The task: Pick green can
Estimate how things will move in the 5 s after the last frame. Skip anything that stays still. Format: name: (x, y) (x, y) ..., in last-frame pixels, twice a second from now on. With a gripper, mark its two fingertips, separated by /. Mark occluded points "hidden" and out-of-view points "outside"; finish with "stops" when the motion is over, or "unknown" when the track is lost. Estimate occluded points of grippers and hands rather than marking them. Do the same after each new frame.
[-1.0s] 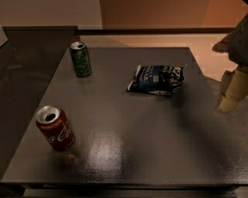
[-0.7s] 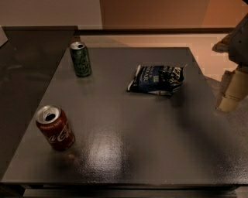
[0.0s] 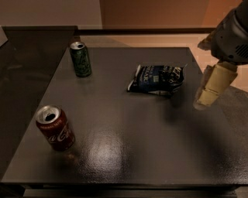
green soda can: (81, 60) (81, 60) (81, 60) (81, 60) (81, 60) (81, 60) (81, 60) (81, 60) (81, 60) (81, 58) (86, 52)
robot gripper: (198, 106)/(199, 46) (171, 98)/(176, 43) (147, 89)/(157, 38) (127, 80)/(140, 34) (107, 72)/(122, 30) (95, 73)/(109, 33) (82, 73)/(97, 36) (73, 72)/(87, 39) (71, 69)/(82, 42) (74, 61)/(79, 50) (79, 55)/(83, 45)

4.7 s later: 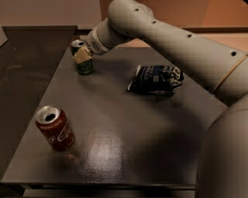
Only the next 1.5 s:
green soda can: (82, 57) (88, 50) (93, 41) (98, 31)
robot gripper: (75, 60)/(79, 50) (81, 52)/(85, 43) (86, 43)/(90, 34) (91, 34)/(95, 26)

